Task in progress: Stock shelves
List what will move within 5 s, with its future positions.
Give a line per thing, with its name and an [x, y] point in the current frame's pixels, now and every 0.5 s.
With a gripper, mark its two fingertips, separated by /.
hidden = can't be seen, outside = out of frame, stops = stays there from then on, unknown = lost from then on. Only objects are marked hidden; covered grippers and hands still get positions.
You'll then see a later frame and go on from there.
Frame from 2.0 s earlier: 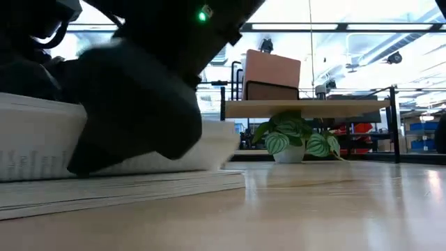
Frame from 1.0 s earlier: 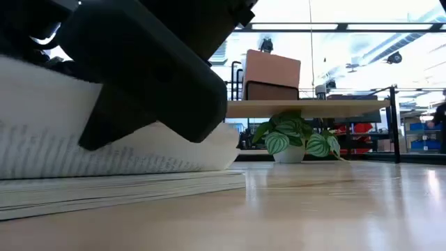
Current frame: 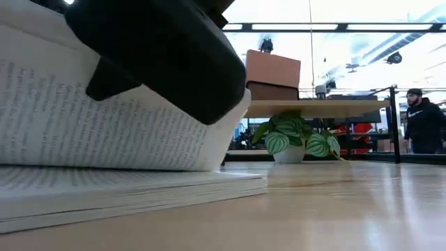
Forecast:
paperback book The Outsiders: [106, 125] [105, 131] [108, 106] [118, 94] [115, 85] [124, 84] [132, 84] [140, 76] [152, 73] [162, 56] [162, 46]
left gripper: [105, 77]/[105, 105] [122, 59]/[122, 87] outside outside outside outside outside outside outside outside outside
right gripper: [91, 96]/[89, 56] [92, 121]/[91, 78] [116, 39]/[115, 3] [128, 10]/[128, 0] [150, 0]/[150, 0] [155, 0]/[155, 0] [160, 0]/[160, 0] [174, 0]/[174, 0] [181, 0]/[181, 0] [178, 0]/[178, 0] [173, 0]/[173, 0]

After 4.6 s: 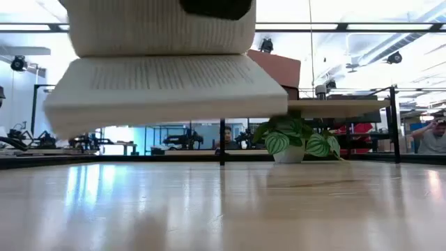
paperback book The Outsiders: [164, 52] [162, 44] [161, 38] [161, 39] [151, 60] [159, 82] [144, 114] [129, 146] [121, 146] [113, 146] [120, 127]
left gripper: outside outside [151, 23]/[151, 59] [156, 29]/[156, 71] [153, 34]/[153, 79] [153, 48]/[153, 93] [150, 62]/[150, 106] [146, 77]/[146, 119] [143, 80]/[143, 122] [139, 84]/[139, 125] [139, 81]/[139, 125]
right gripper: [178, 0]/[178, 0] [172, 0]/[172, 0] [165, 0]/[165, 0] [156, 3]/[156, 0] [145, 21]/[145, 3] [152, 46]/[152, 22] [143, 88]/[142, 63] [134, 131]/[132, 105] [122, 127]/[121, 100] [111, 126]/[109, 97] [119, 86]/[116, 58]

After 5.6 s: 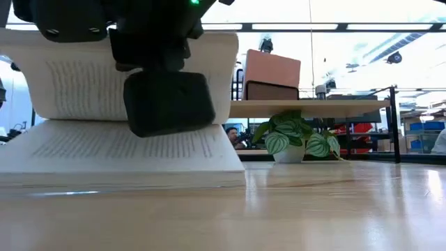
paperback book The Outsiders: [120, 115] [114, 121] [109, 127] [105, 132] [133, 117] [170, 99] [209, 71] [243, 36] [256, 14] [256, 4] [256, 0]
left gripper: [139, 80]/[139, 125] [141, 84]/[141, 130] [142, 88]/[142, 135] [143, 91]/[143, 139] [148, 82]/[151, 125] [169, 67]/[173, 98] [199, 45]/[205, 66] [231, 18]/[237, 34] [244, 3]/[251, 17] outside outside
right gripper: [124, 68]/[121, 38] [117, 102]/[114, 58] [110, 137]/[107, 78] [105, 162]/[101, 94] [127, 138]/[121, 89] [161, 105]/[157, 70] [214, 91]/[208, 53] [262, 106]/[249, 47] [280, 113]/[267, 40] [297, 84]/[294, 16] [312, 33]/[308, 3]

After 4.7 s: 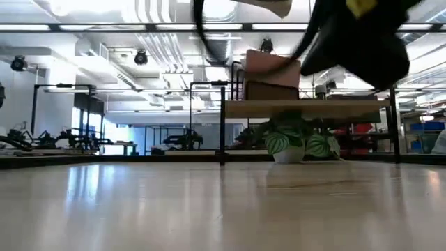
paperback book The Outsiders: [256, 0] [255, 0] [220, 0] [200, 0] [185, 4] [182, 7] [184, 6] [190, 3] [195, 0] [198, 0] [204, 0]
left gripper: outside outside outside [178, 0]/[188, 0] [171, 2]/[181, 4] [166, 3]/[178, 6] [169, 2]/[180, 5] [175, 1]/[185, 2] [180, 0]/[190, 0] [182, 1]/[190, 0] [188, 5]/[190, 0]
right gripper: [304, 73]/[305, 7] [318, 7]/[310, 0] outside outside outside outside outside outside outside outside outside

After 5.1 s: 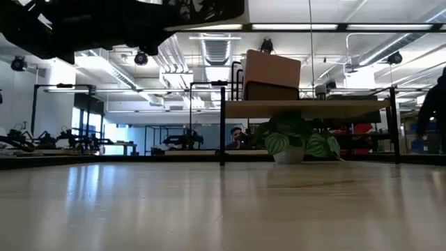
paperback book The Outsiders: [206, 0] [219, 0] [229, 0] [229, 0] [229, 0] [236, 0] [244, 0] [249, 0] [254, 0] [262, 2] [264, 10]
left gripper: [190, 6]/[190, 0] [199, 0]/[195, 0] [209, 0]/[201, 0] [207, 0]/[198, 0] [206, 0]/[195, 0] [197, 0]/[184, 0] [181, 6]/[169, 2] [175, 17]/[166, 6] [175, 18]/[168, 8] [180, 16]/[173, 7] [189, 25]/[185, 18]
right gripper: outside outside outside outside [237, 0]/[240, 0] outside outside outside [264, 9]/[266, 4] [269, 16]/[271, 11] [272, 26]/[274, 21]

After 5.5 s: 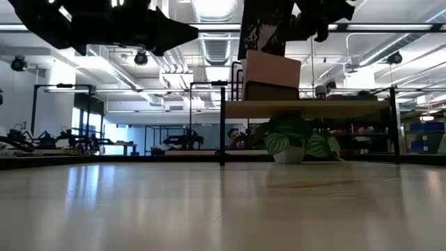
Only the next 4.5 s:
paperback book The Outsiders: [266, 17] [267, 28] [268, 38] [268, 40] [266, 40] [266, 40] [265, 40] [265, 40] [262, 42] [261, 42]
left gripper: [199, 33]/[197, 29] [199, 33]/[197, 28] [199, 33]/[198, 28] [199, 33]/[198, 28] [199, 24]/[199, 19] [232, 33]/[230, 30] [241, 26]/[239, 22] [251, 20]/[247, 14] [256, 15]/[252, 10] [256, 16]/[252, 10]
right gripper: [275, 36]/[277, 32] [272, 46]/[274, 42] [268, 52]/[272, 48] [268, 54]/[272, 49] [268, 54]/[272, 49] [268, 54]/[272, 49] [268, 54]/[272, 49] [268, 54]/[272, 49] [271, 55]/[272, 50] [280, 57]/[275, 50]

